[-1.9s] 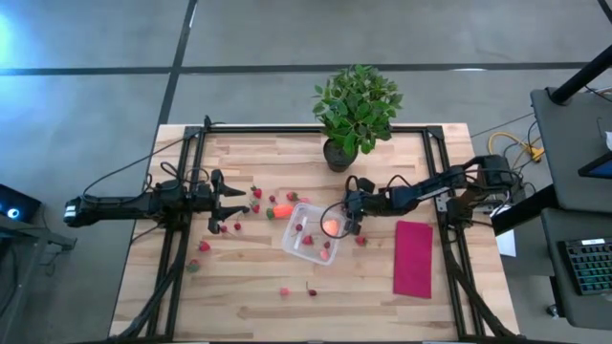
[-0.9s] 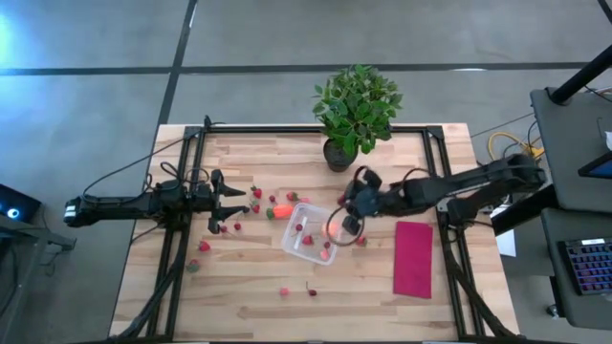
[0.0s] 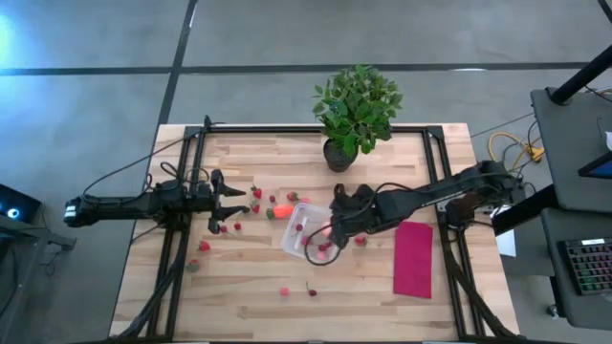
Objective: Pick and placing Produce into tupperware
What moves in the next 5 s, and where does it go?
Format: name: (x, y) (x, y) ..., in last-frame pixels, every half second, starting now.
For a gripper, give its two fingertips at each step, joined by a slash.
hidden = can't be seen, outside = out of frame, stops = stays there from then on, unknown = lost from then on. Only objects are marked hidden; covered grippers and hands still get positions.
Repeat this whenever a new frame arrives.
robot's right gripper: (333, 221)/(343, 207) (359, 244)/(367, 231) (368, 251)/(375, 238) (367, 252)/(372, 238) (373, 249)/(378, 236) (373, 233)/(378, 219) (372, 242)/(375, 228) (368, 245)/(373, 232) (366, 248)/(368, 234) (359, 249)/(361, 235) (357, 246)/(359, 232)

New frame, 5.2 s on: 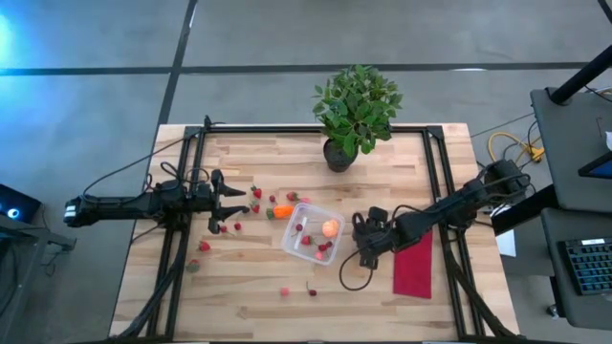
robot's right gripper: (357, 245)/(360, 232) (357, 246)/(360, 233) (357, 247)/(361, 234) (357, 245)/(361, 233) (360, 241)/(364, 229) (360, 237)/(363, 230) (360, 235)/(361, 230) (361, 229)/(362, 226) (357, 222)/(363, 210) (349, 217)/(354, 201) (349, 218)/(353, 204)

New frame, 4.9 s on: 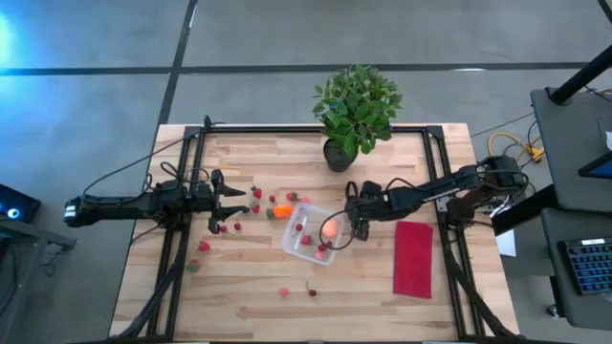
strawberry with green leaves: hidden hidden hidden hidden hidden (340, 221) hidden (321, 240) stops
robot's right gripper: (350, 218)/(354, 204) (349, 220)/(353, 207) (349, 216)/(352, 209) (350, 216)/(353, 209) (360, 214)/(362, 206) (332, 227)/(335, 218) (317, 238)/(322, 225) (332, 275)/(333, 257) (320, 298)/(320, 281) (312, 303)/(312, 287) (319, 297)/(319, 284)

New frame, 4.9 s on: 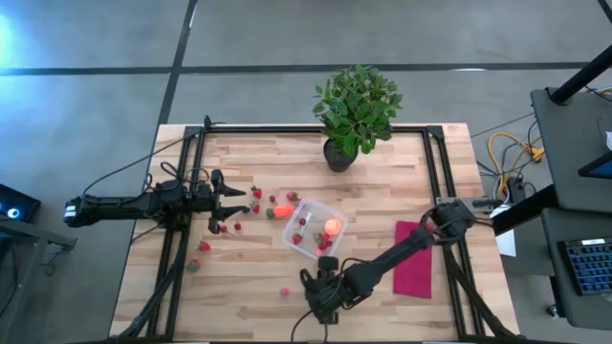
robot's left gripper: (246, 195)/(245, 207) (246, 195)/(245, 207) (246, 195)/(245, 207) (246, 195)/(245, 207) (246, 195)/(245, 207) (246, 195)/(245, 207) (246, 195)/(245, 207) (248, 206)/(247, 216) stops
robot's right gripper: (315, 298)/(315, 284) (324, 290)/(329, 277) (314, 298)/(321, 286) (313, 302)/(317, 289) (311, 298)/(315, 285) (310, 299)/(313, 287) (313, 297)/(315, 290) (313, 297)/(315, 291) (311, 297)/(314, 287) stops

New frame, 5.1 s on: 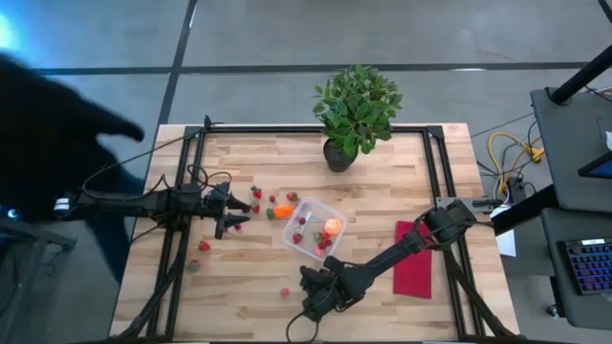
robot's right gripper: (310, 292)/(314, 283) (311, 290)/(313, 285) (310, 292)/(314, 284) (311, 286)/(313, 283) (312, 280)/(313, 278) (313, 241)/(314, 239) (307, 233)/(316, 222) (306, 222)/(318, 212) (307, 234)/(319, 224) (308, 239)/(320, 230) (312, 257)/(323, 246)

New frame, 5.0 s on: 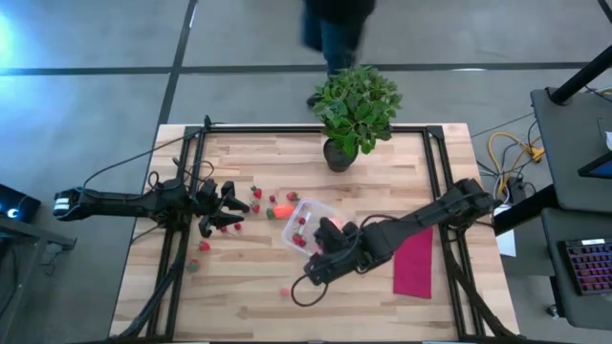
clear plastic container: (315, 230) (315, 230) (315, 230) (315, 230) (315, 230) (315, 230) (315, 230) (315, 230) (323, 234) (331, 238) (334, 240)
red strawberry: hidden (322, 246) (322, 246) (322, 246) (322, 246) (322, 246) (322, 246) (322, 246) (332, 248) (341, 251) (345, 252)
strawberry with green leaves: hidden (322, 236) (322, 236) (322, 236) (322, 236) (322, 236) (322, 236) (322, 236) (331, 239) (340, 242) (343, 244)
red strawberry: (296, 238) (296, 238) (296, 238) (296, 238) (296, 238) (296, 238) (296, 238) (296, 238) (307, 245) (317, 251) (321, 254)
dark red cherry with stem: (302, 243) (302, 243) (302, 243) (302, 243) (302, 243) (302, 243) (302, 243) (302, 243) (313, 249) (324, 255) (328, 258)
orange peach: (333, 226) (333, 226) (333, 226) (333, 226) (333, 226) (333, 226) (333, 226) (333, 226) (340, 228) (347, 229) (350, 230)
red cherry: (301, 221) (301, 221) (301, 221) (301, 221) (301, 221) (301, 221) (301, 221) (301, 221) (308, 226) (315, 232) (318, 234)
red cherry: hidden (328, 242) (328, 242) (328, 242) (328, 242) (328, 242) (328, 242) (328, 242) (337, 245) (346, 247) (350, 248)
pink raspberry: (318, 251) (318, 251) (318, 251) (318, 251) (318, 251) (318, 251) (318, 251) (318, 251) (329, 255) (339, 258) (343, 260)
robot's left gripper: (249, 209)/(245, 218) (250, 200)/(246, 206) (249, 199)/(245, 205) (247, 195)/(243, 202) (253, 198)/(249, 209) (283, 196)/(283, 206) (289, 191)/(287, 202) (281, 199)/(277, 209) (289, 210)/(284, 220) (309, 228)/(304, 239) (300, 206)/(297, 218)
robot's right gripper: (312, 257)/(323, 246) (319, 276)/(322, 259) (355, 218)/(355, 204) (378, 204)/(378, 193) (380, 195)/(382, 184) (387, 195)/(388, 184) (386, 201)/(386, 191) stops

